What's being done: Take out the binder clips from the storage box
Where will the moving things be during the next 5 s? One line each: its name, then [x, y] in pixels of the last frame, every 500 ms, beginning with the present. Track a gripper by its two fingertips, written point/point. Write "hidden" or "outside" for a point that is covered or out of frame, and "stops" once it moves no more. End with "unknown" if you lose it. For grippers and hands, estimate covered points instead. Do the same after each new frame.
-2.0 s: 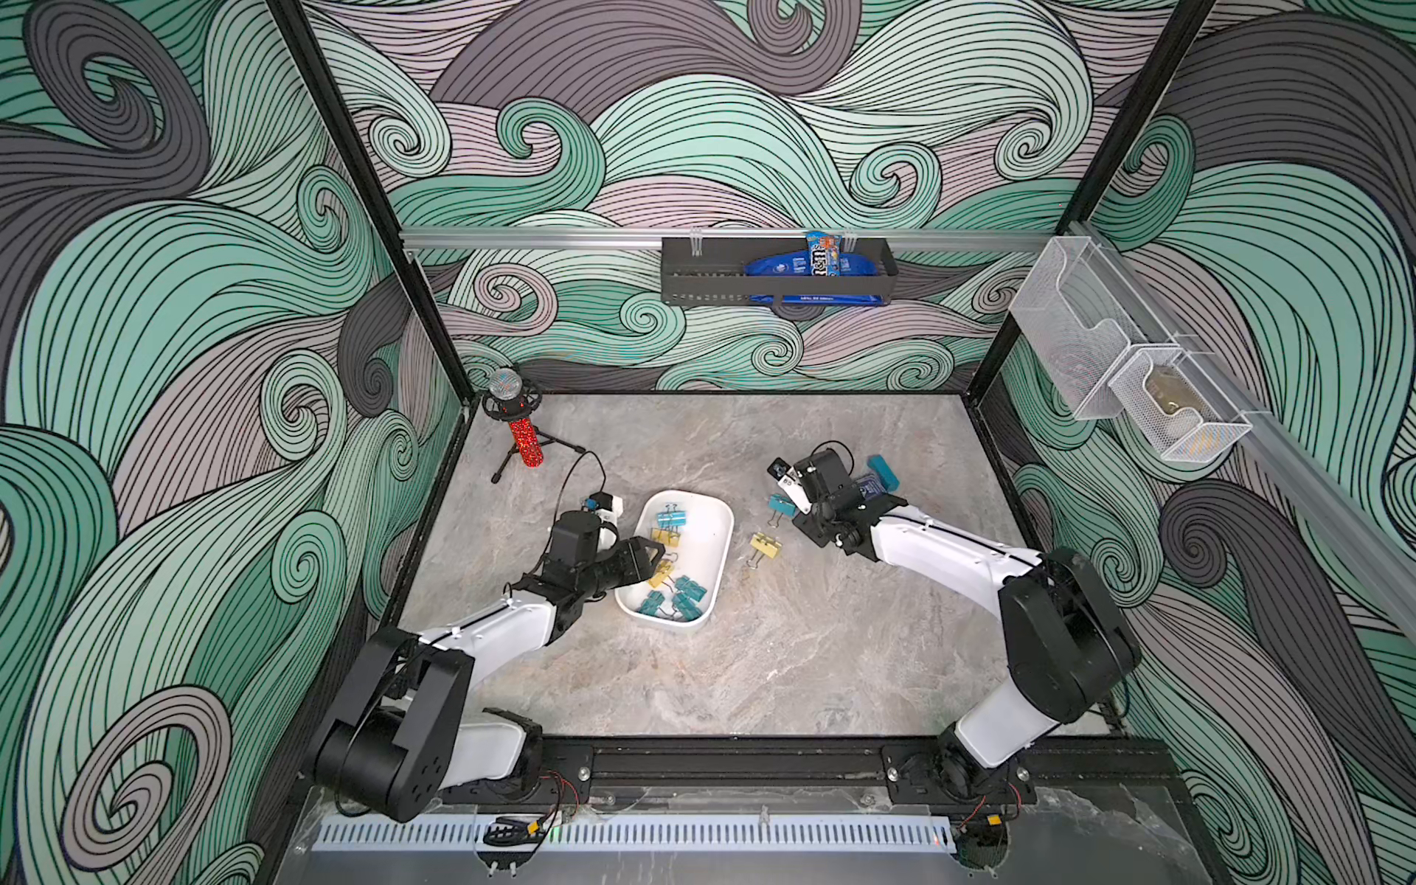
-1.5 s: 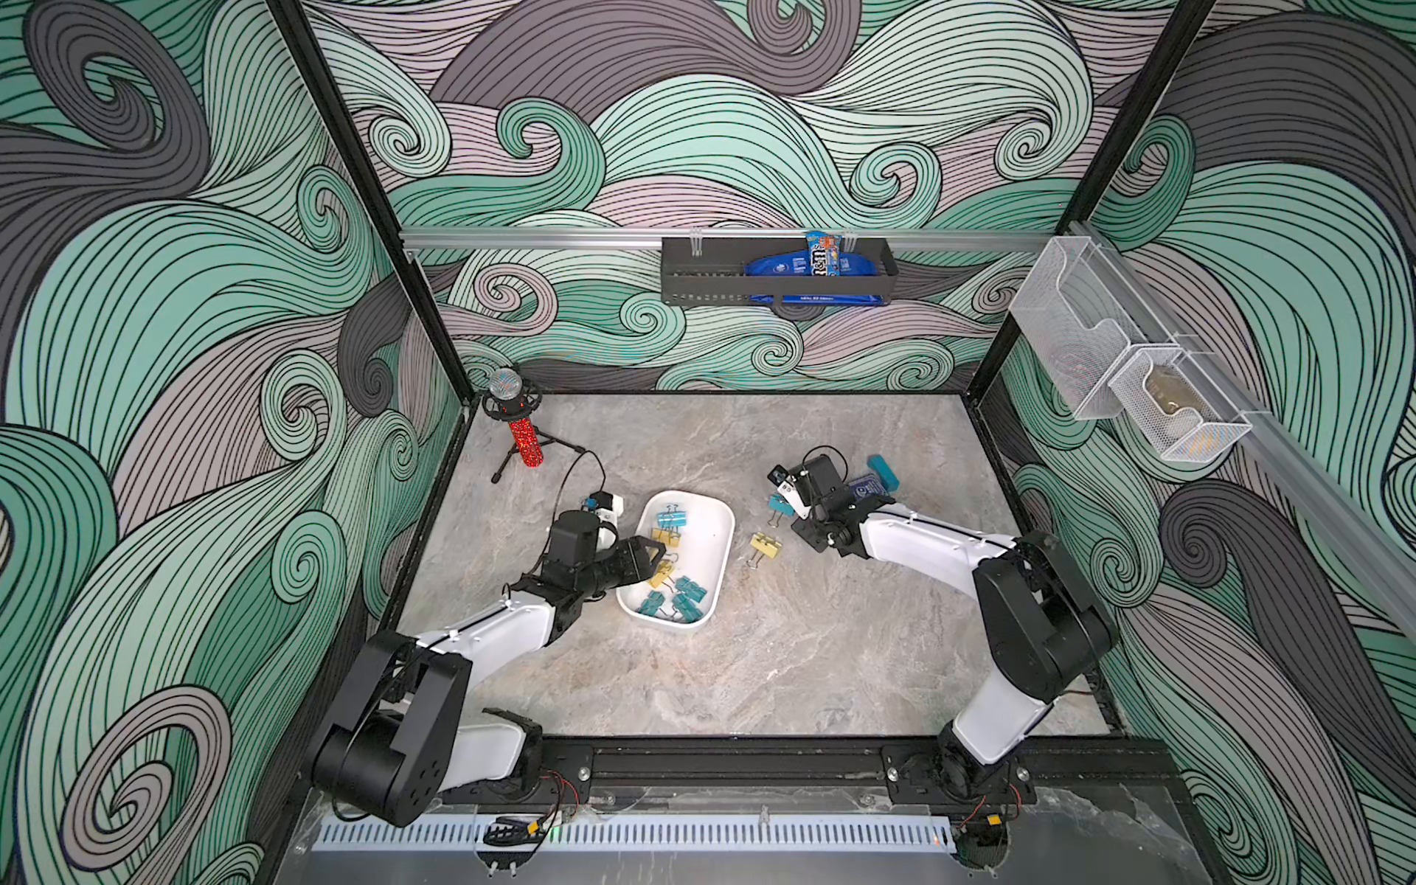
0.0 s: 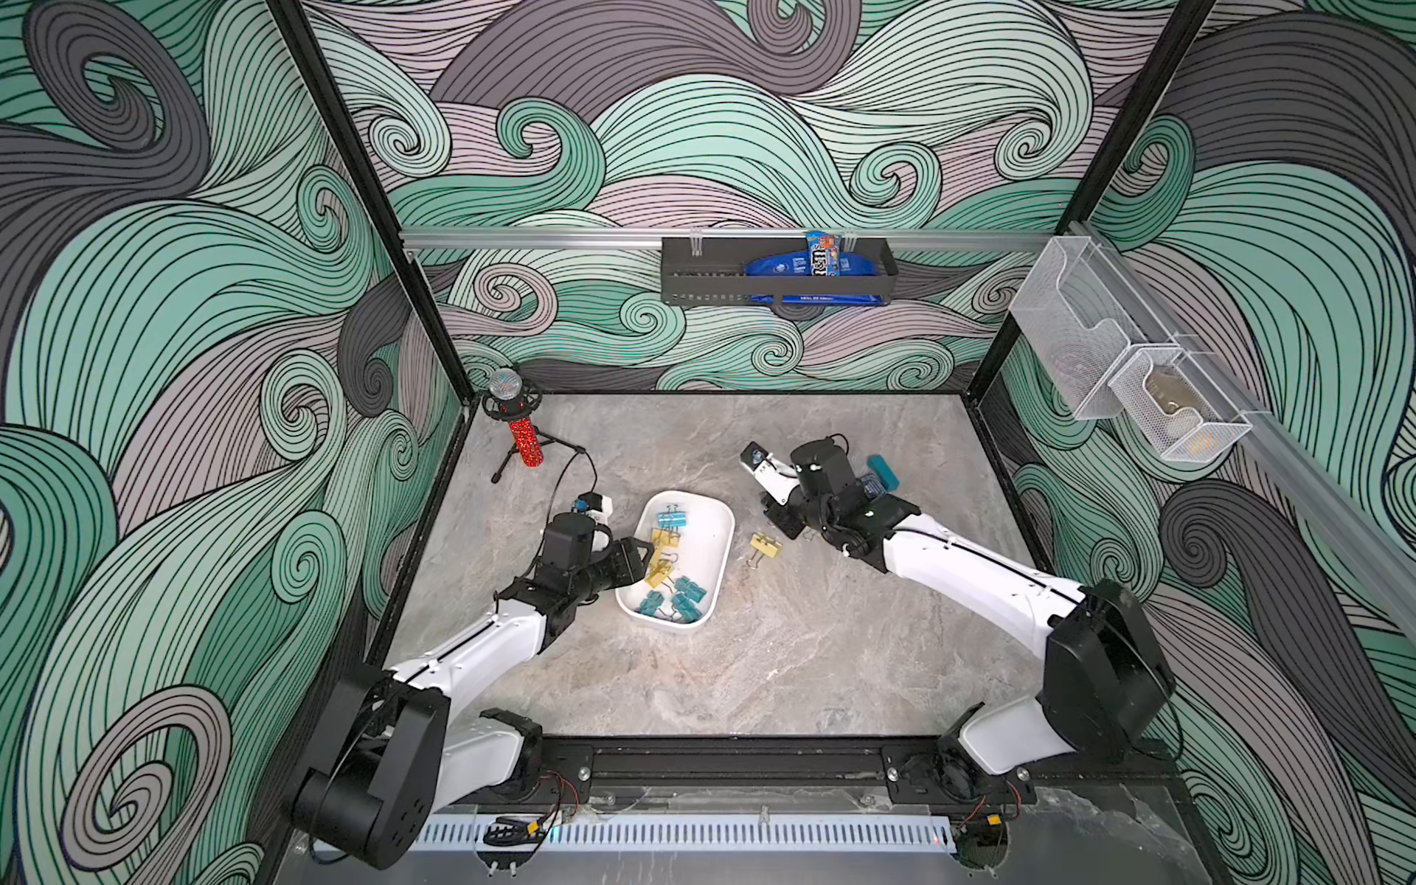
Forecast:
yellow binder clip: [659, 575] [658, 576] [656, 577] [656, 578] [657, 580] [659, 582] [658, 578] [659, 572] [666, 571] [675, 553] [740, 524]
robot's right gripper: [763, 495]/[775, 480] [705, 543]/[711, 528] [682, 571]/[687, 553] [667, 570]/[670, 553] [662, 569]/[666, 550] [661, 572]/[665, 553] [663, 573]/[666, 558] [663, 566]/[664, 562] [670, 556]/[670, 555] [678, 538]/[678, 538] [738, 482]/[738, 481]

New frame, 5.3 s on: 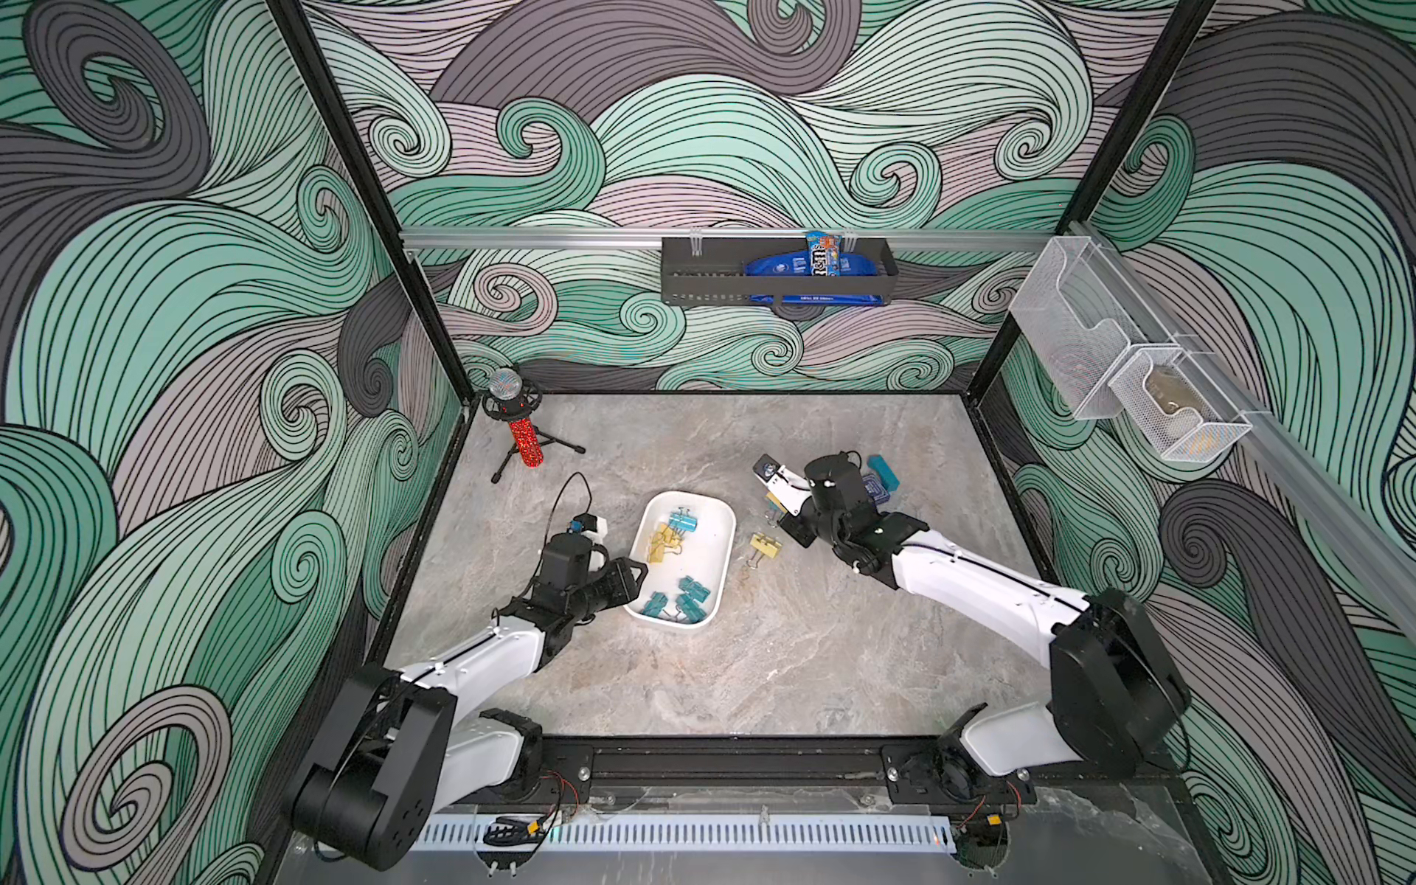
yellow binder clip: [779, 507] hidden hidden hidden hidden [805, 564] stops
robot's right gripper: [783, 493]/[783, 493] [802, 521]/[803, 521] [801, 541]/[802, 541] [803, 551]/[803, 550] [798, 556]/[804, 548] [764, 524]/[778, 505] [702, 535]/[710, 520] [671, 539]/[677, 529] [661, 544]/[669, 535] stops

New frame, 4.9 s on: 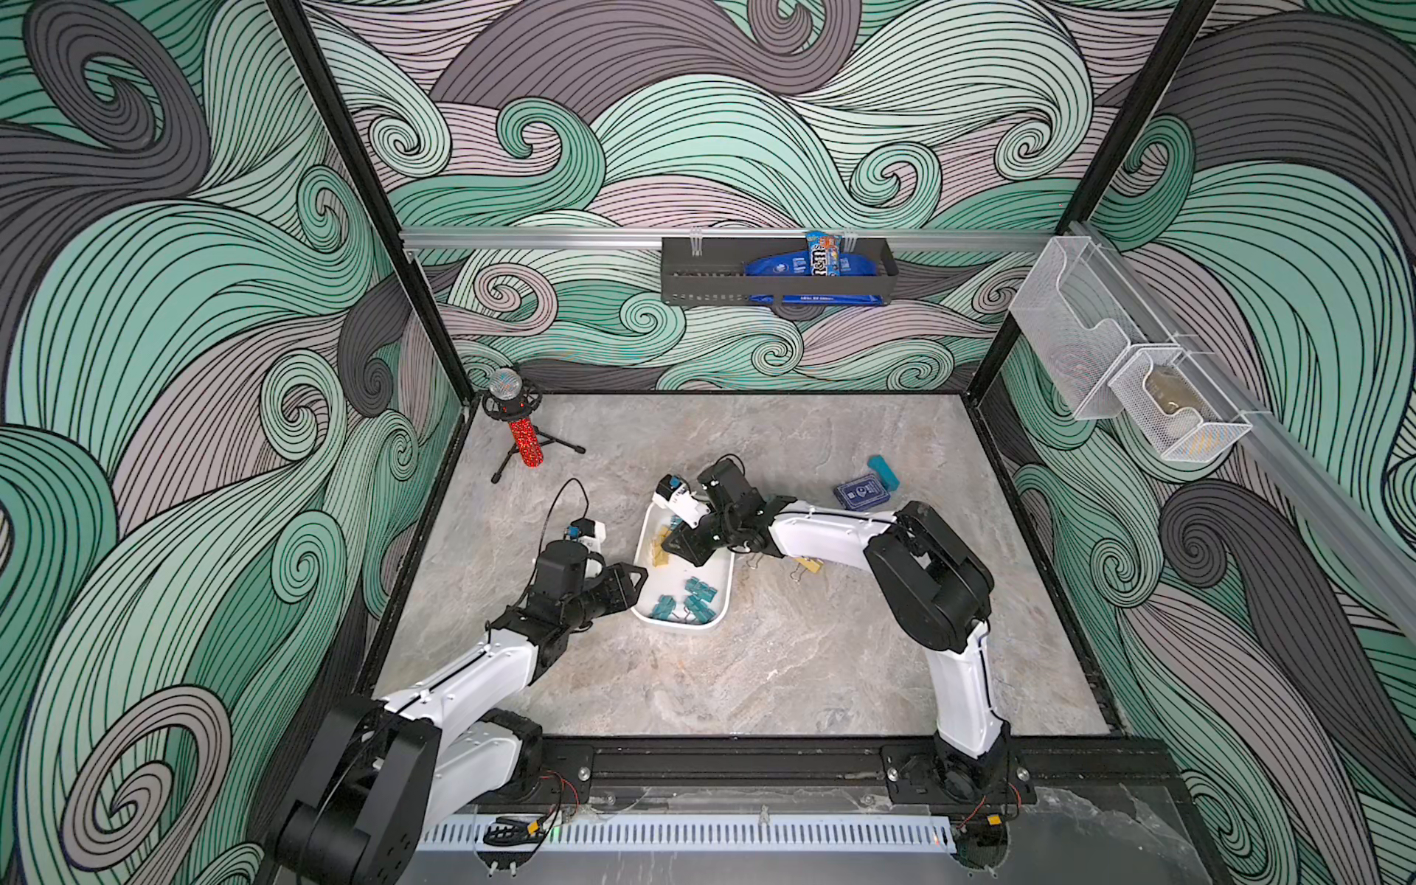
yellow binder clip: [666, 535] [659, 529] [663, 528] [677, 526] [773, 511] [805, 521] [827, 535] [847, 549] stops
robot's right gripper: [664, 546]/[670, 540] [665, 542]/[666, 541] [667, 529]/[668, 528] [682, 519]/[682, 519] [778, 501]/[778, 501] [851, 520]/[851, 520] [857, 536]/[858, 536] [858, 540]/[859, 540] [860, 530]/[869, 532] [767, 481]/[775, 477] [709, 509]/[716, 504]

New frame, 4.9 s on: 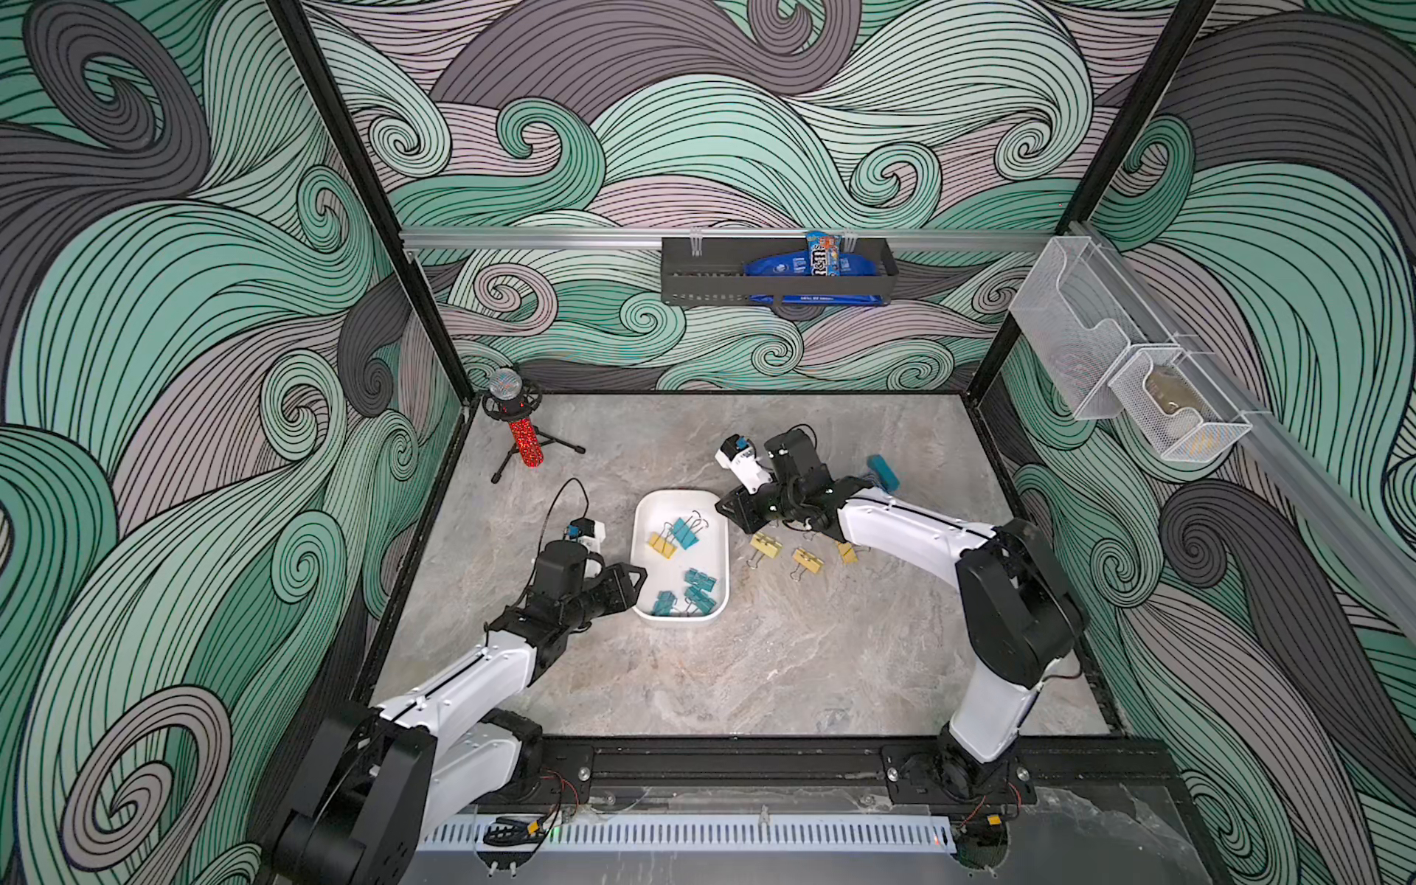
teal binder clip: [686, 531] [686, 531] [684, 532] [683, 534] [682, 535] [702, 524] [723, 513] [747, 555] [759, 583] [754, 590] [749, 598]
robot's right gripper: [718, 506]/[725, 502] [698, 517]/[705, 512] [693, 519]/[700, 514] [691, 517]/[698, 512] [690, 516]/[691, 516] [688, 501]/[689, 501] [738, 498]/[738, 498] [777, 552]/[777, 551] [770, 570]/[770, 570] [763, 580]/[763, 580] [761, 582]/[763, 582]

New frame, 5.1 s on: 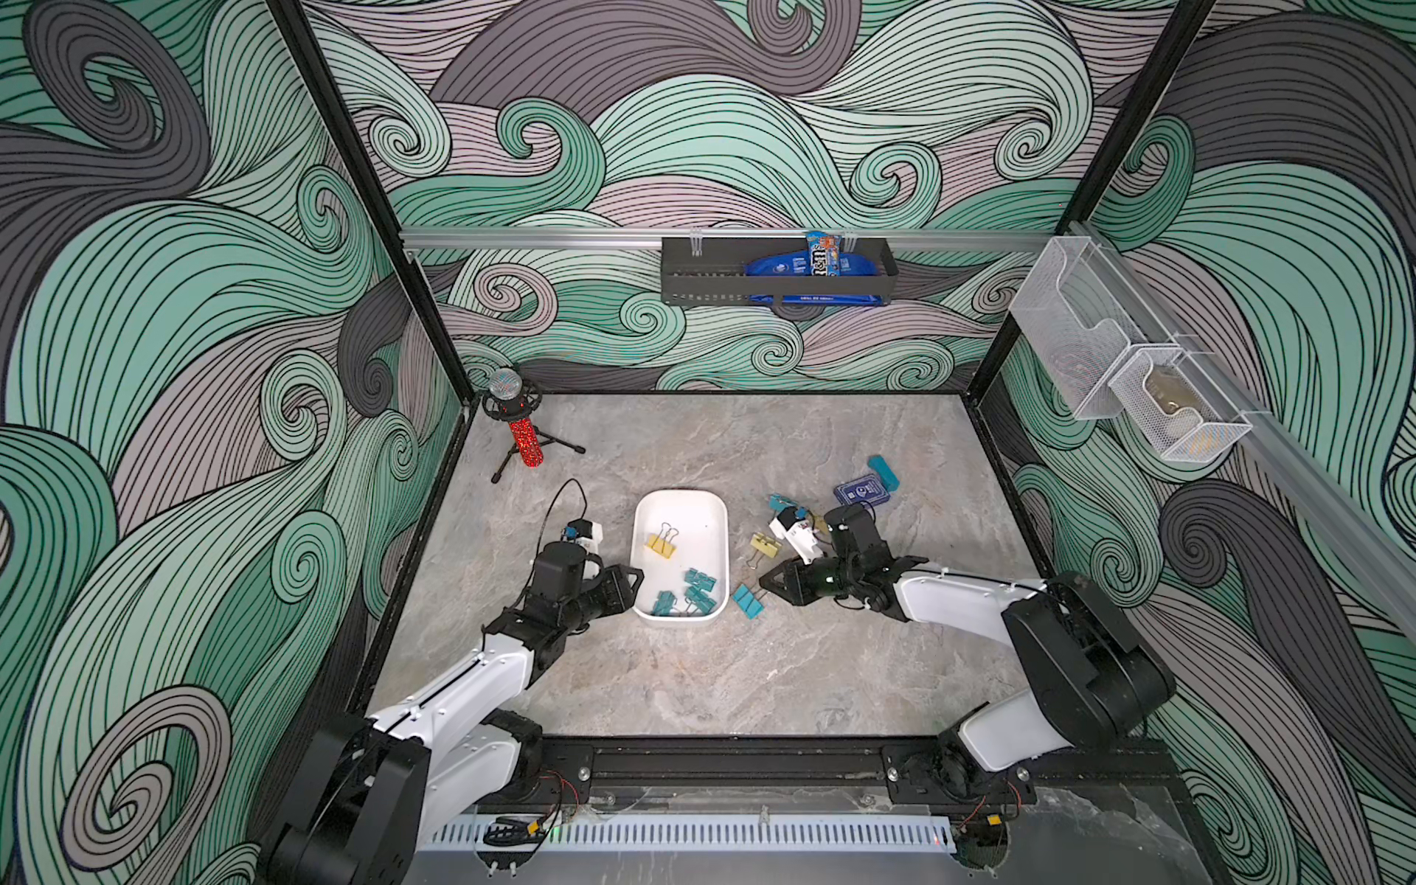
yellow binder clip: [662, 544] [662, 544] [662, 544] [662, 544] [662, 544] [663, 543] [667, 532] [703, 528] [768, 566] [793, 592] [791, 601]
robot's right gripper: [760, 583]/[765, 581] [735, 524]/[743, 519] [682, 530]/[689, 525] [670, 533]/[677, 528] [665, 529]/[672, 524] [663, 525]/[663, 525] [661, 515]/[661, 515] [719, 505]/[719, 505] [799, 540]/[799, 540] [803, 577]/[804, 577] [802, 590]/[803, 590]

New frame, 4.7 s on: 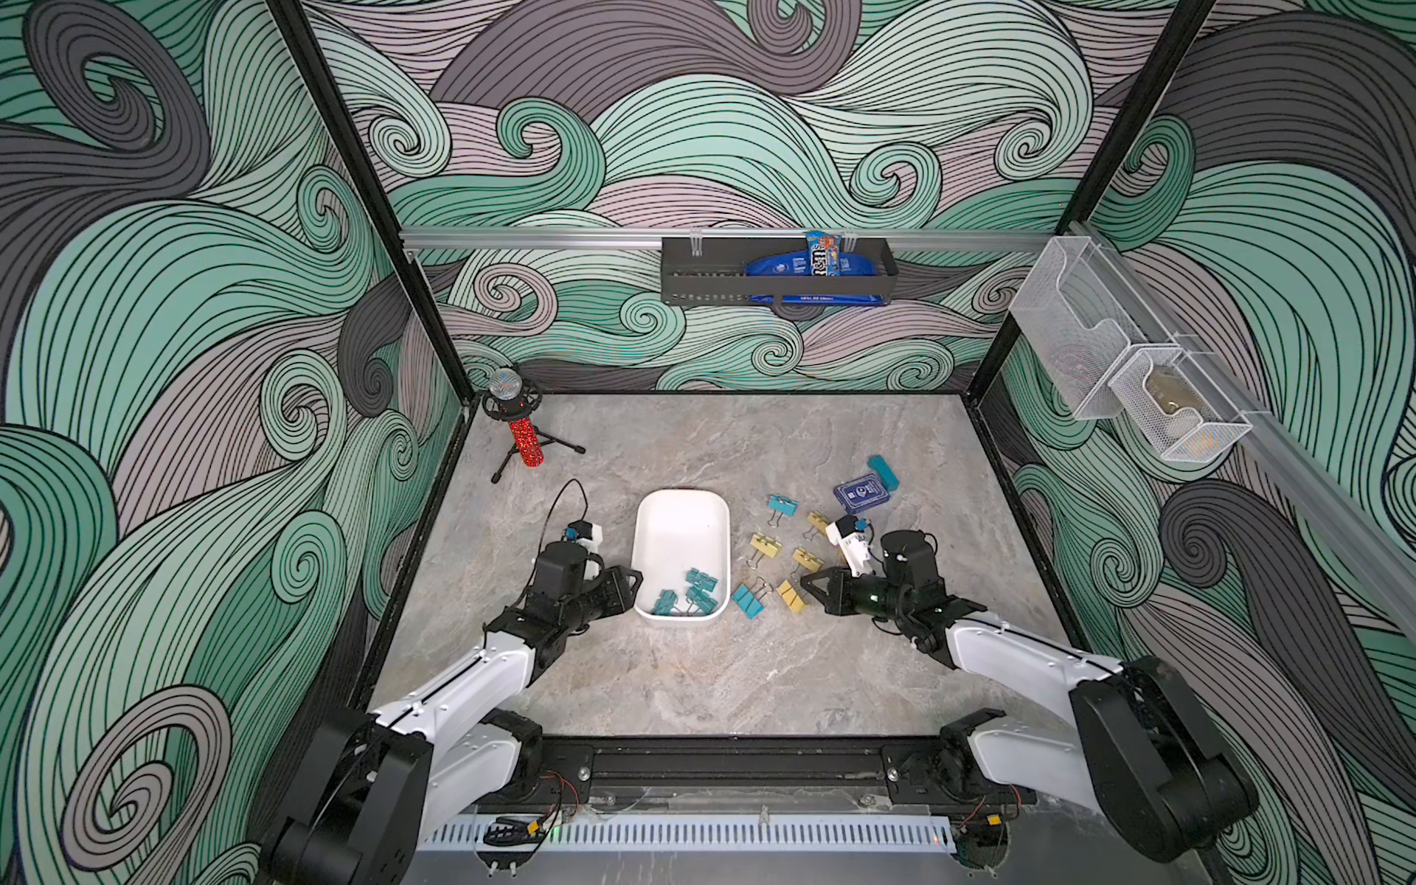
teal binder clip: [699, 580] [699, 580] [699, 580] [699, 580] [699, 580] hidden hidden [690, 573] [706, 541] hidden [834, 546]
robot's right gripper: [802, 581]/[802, 581] [801, 591]/[802, 591] [801, 584]/[810, 584] [772, 543]/[782, 537] [709, 581]/[720, 568] [689, 587]/[698, 573] [695, 587]/[700, 577] [693, 571]/[694, 570] [703, 535]/[704, 535] [787, 504]/[787, 504] [835, 543]/[836, 543]

